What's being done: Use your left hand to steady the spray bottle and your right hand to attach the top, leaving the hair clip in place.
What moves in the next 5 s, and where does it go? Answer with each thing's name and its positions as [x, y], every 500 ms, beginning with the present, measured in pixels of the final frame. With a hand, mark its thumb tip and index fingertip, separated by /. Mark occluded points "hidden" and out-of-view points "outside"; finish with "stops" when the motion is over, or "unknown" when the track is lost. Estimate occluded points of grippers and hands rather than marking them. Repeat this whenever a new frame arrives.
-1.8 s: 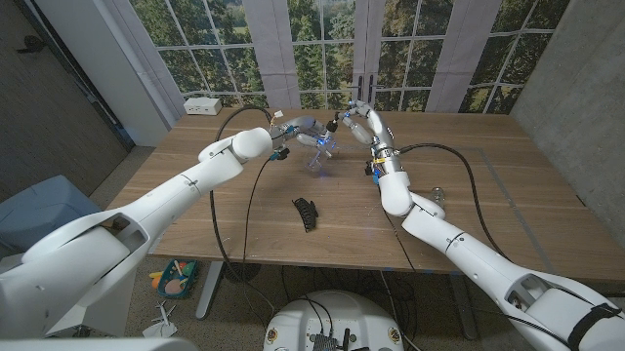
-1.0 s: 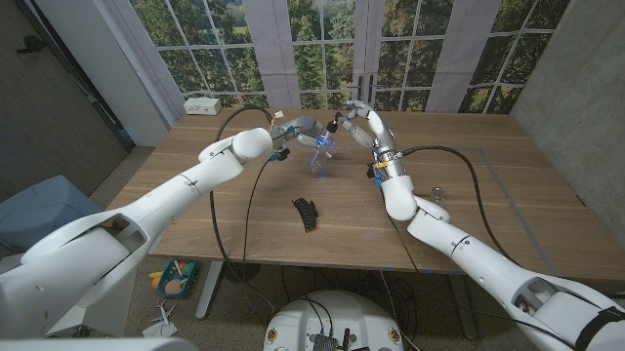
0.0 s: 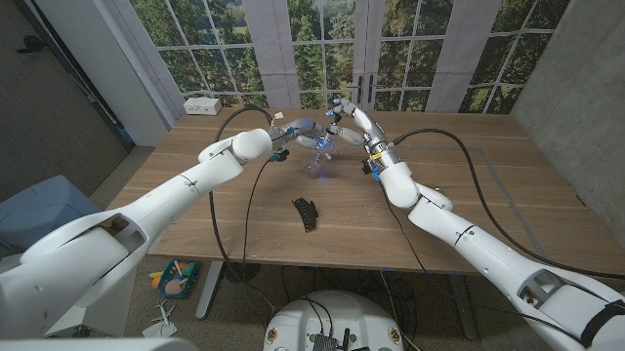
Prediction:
right robot hand: [327, 128]/[329, 114] [332, 125]/[335, 115] [338, 122]/[341, 116] stops

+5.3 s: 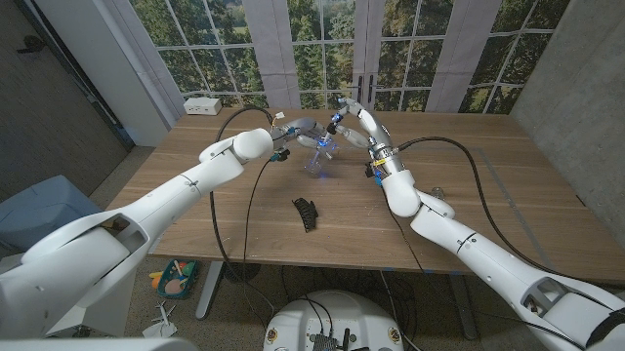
black pump top: [333, 124] [333, 123] [334, 123] [335, 123] [331, 122] [326, 121] [321, 123] [320, 125] [322, 130] stops
right robot hand: [334, 124]/[333, 117] [330, 126]/[331, 113] [332, 124]/[333, 106] [332, 121]/[339, 95] [338, 114]/[344, 92] [345, 106]/[350, 91] [357, 109]/[357, 92] [361, 111]/[361, 92] [363, 111]/[364, 93] stops

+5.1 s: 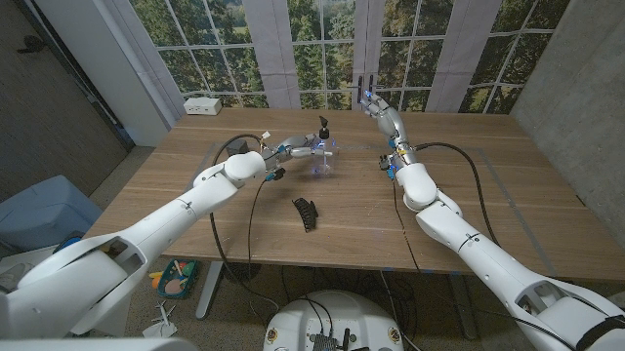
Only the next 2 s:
left robot hand: [332, 154]/[329, 141] [328, 139]/[323, 124] [317, 124]/[311, 111] [300, 124]/[298, 104] [287, 122]/[281, 103]
right robot hand: [366, 112]/[367, 93] [369, 116]/[370, 97] [372, 121]/[372, 101] [373, 123]/[375, 104] [372, 122]/[374, 106]

